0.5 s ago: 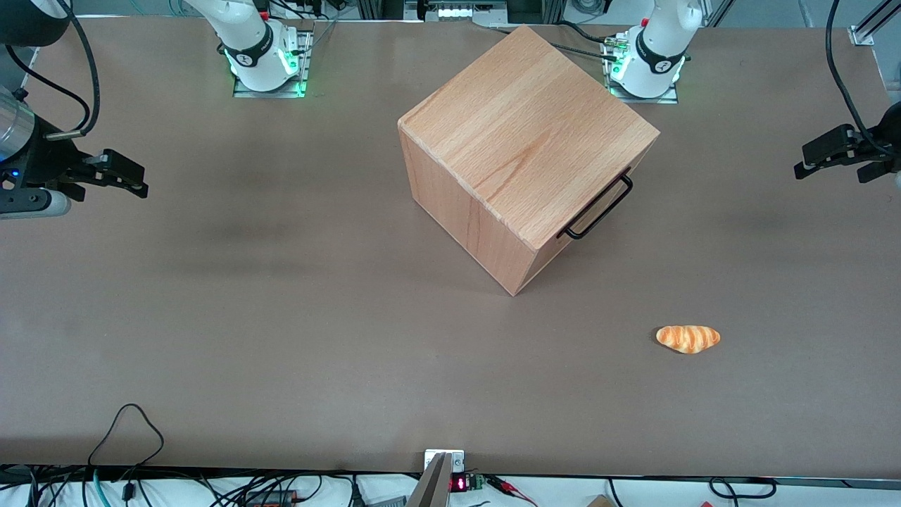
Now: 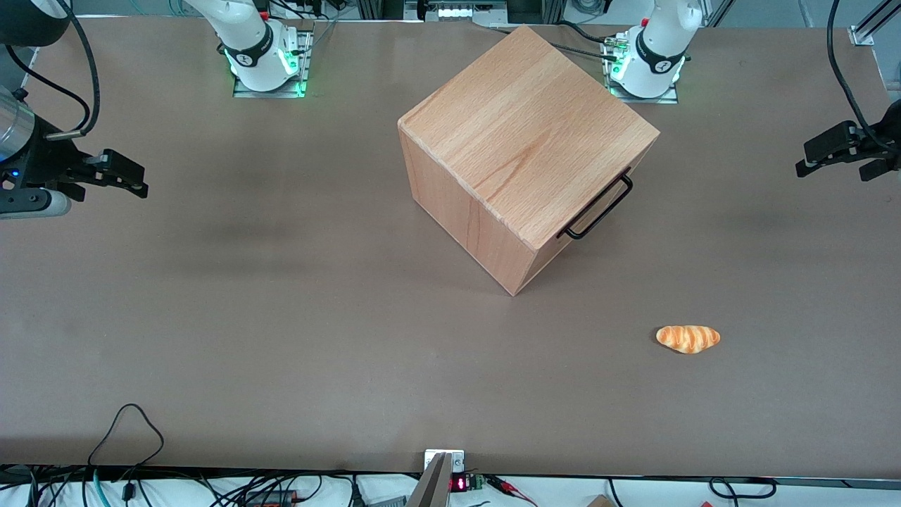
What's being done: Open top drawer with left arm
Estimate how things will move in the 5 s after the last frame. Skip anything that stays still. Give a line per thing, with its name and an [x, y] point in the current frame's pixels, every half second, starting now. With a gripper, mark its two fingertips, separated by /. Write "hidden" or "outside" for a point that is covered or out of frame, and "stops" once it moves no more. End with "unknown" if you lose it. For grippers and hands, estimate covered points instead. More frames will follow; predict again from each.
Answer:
wooden top drawer with black handle: [536, 159] [536, 159] [536, 159] [536, 159] [536, 159] [536, 159] [536, 159] [536, 159] [540, 163] [559, 179] [601, 214]
gripper: [800, 170]/[859, 174] [801, 170]/[860, 174] [793, 173]/[851, 177] [713, 190]/[764, 204] [657, 201]/[696, 226] [612, 201]/[647, 228] [609, 204]/[642, 233] [603, 210]/[633, 240] [601, 214]/[630, 246] [619, 230]/[649, 261] [667, 268]/[703, 297]

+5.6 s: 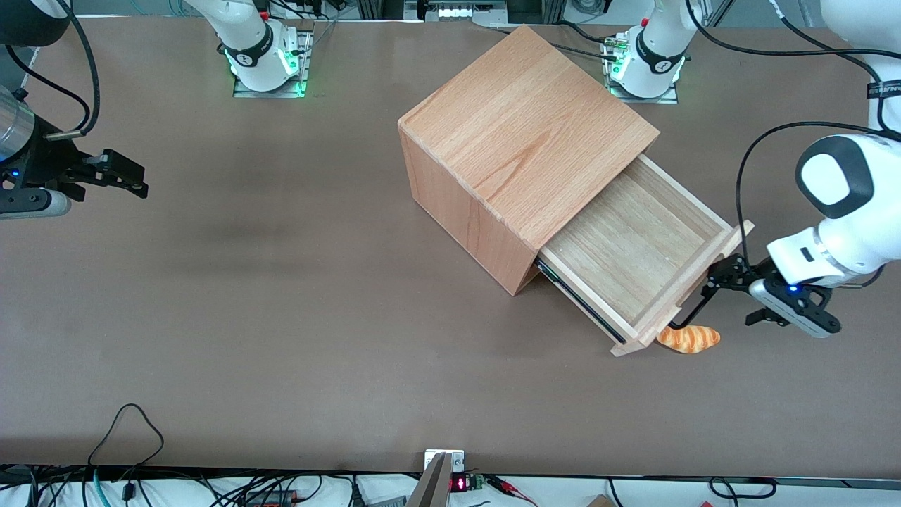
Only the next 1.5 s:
gripper: [705, 292]/[745, 319] [727, 278]/[771, 304] [767, 200]/[818, 219] [795, 156]/[857, 160]

